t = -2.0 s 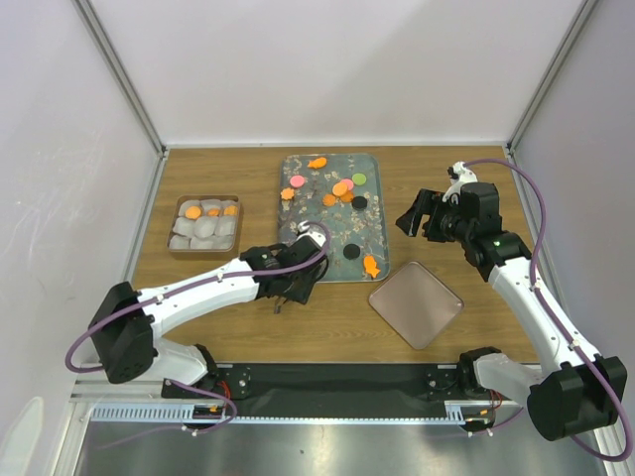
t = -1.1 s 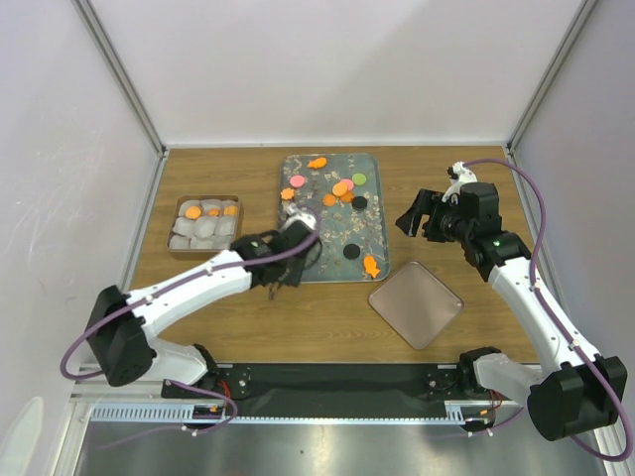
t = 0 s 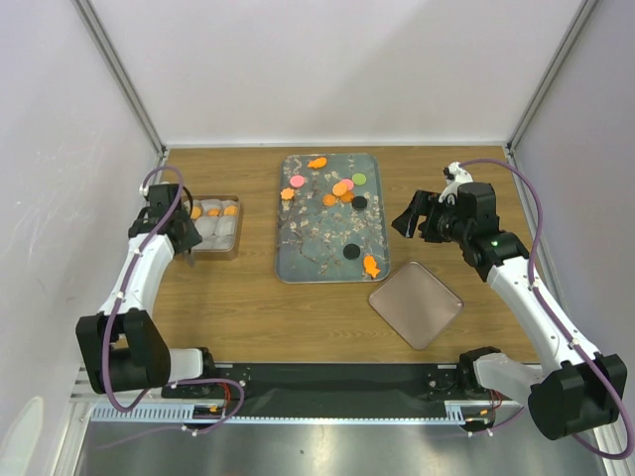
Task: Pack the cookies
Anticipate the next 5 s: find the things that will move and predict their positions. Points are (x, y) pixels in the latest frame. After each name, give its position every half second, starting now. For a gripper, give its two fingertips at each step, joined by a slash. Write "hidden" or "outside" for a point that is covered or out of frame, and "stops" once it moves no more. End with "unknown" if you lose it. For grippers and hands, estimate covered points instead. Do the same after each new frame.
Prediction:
robot's left gripper: (183, 247)/(193, 243) (184, 252)/(193, 248) (183, 258)/(195, 253) (182, 257)/(195, 250) (227, 230)/(241, 228) (305, 270)/(319, 275) (322, 276)/(336, 283) (320, 275)/(333, 283) (323, 277)/(337, 284) (324, 276)/(334, 282) (286, 242)/(296, 245)

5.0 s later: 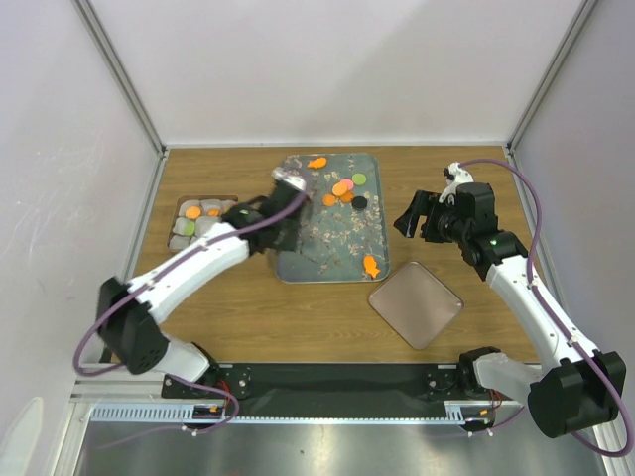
robot's left gripper: (279, 239)/(289, 241) (195, 250)/(206, 247) (196, 254)/(207, 251) (197, 254)/(207, 251) (196, 258)/(210, 254) (199, 249)/(214, 245) (302, 256)/(317, 260) (336, 285)/(351, 292) (340, 287)/(355, 294) (340, 289)/(353, 295) (336, 284)/(346, 289)

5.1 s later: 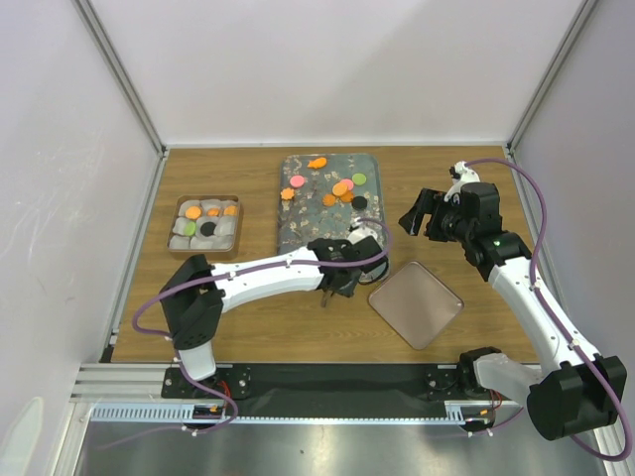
orange fish-shaped cookie: hidden hidden (251, 203) (228, 209) hidden hidden hidden hidden hidden hidden hidden
robot's left gripper: (333, 280)/(342, 285) (298, 254)/(308, 257) (233, 236)/(243, 235) (203, 243)/(213, 241) (207, 247)/(216, 245) (213, 251)/(223, 250) (212, 251)/(224, 250) (210, 249)/(225, 248) (246, 211)/(262, 211) (297, 221)/(312, 224) (306, 228)/(320, 230)

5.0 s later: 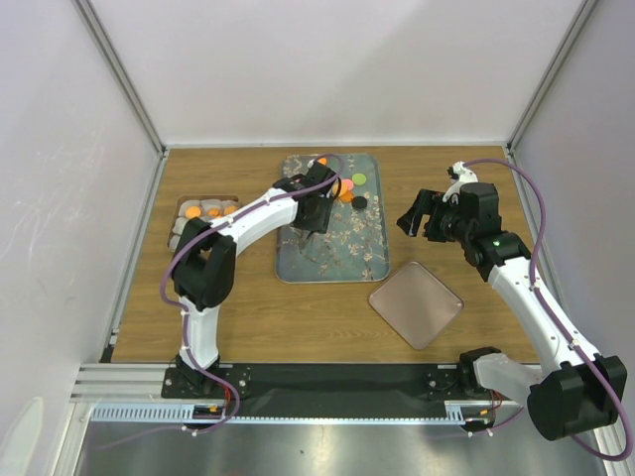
robot's left gripper: (306, 228)/(320, 231) (309, 228)/(321, 231) (306, 231)/(319, 234) (308, 228)/(320, 232) (307, 229)/(317, 232) (291, 218)/(301, 221) (224, 242)/(235, 241) (193, 263)/(203, 260) (181, 267)/(191, 263) (181, 272)/(190, 267) (179, 272)/(192, 267)
robot's right gripper: (399, 221)/(425, 225) (399, 221)/(425, 225) (399, 221)/(425, 225) (399, 221)/(425, 225) (399, 221)/(425, 224) (399, 221)/(425, 224) (393, 224)/(418, 227) stops

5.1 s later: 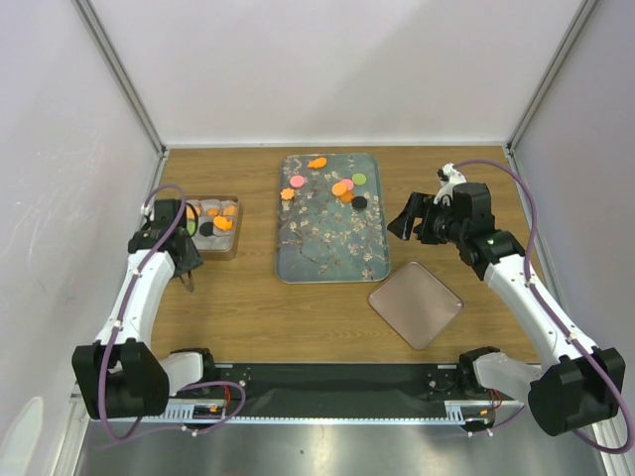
robot's left gripper: (179, 273)/(191, 267) (179, 274)/(192, 268) (205, 242)/(220, 238) (265, 227)/(280, 227) (277, 215)/(291, 215) stops

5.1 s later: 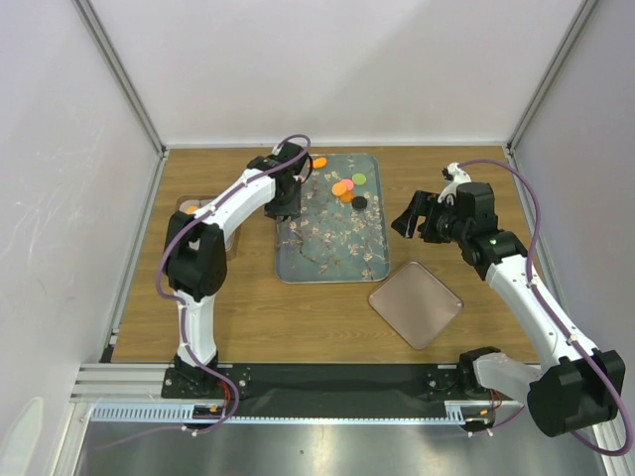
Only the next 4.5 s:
robot's left gripper: (278, 218)/(291, 219) (279, 218)/(289, 219) (266, 204)/(277, 204) (198, 246)/(209, 243) (192, 269)/(203, 267) stops

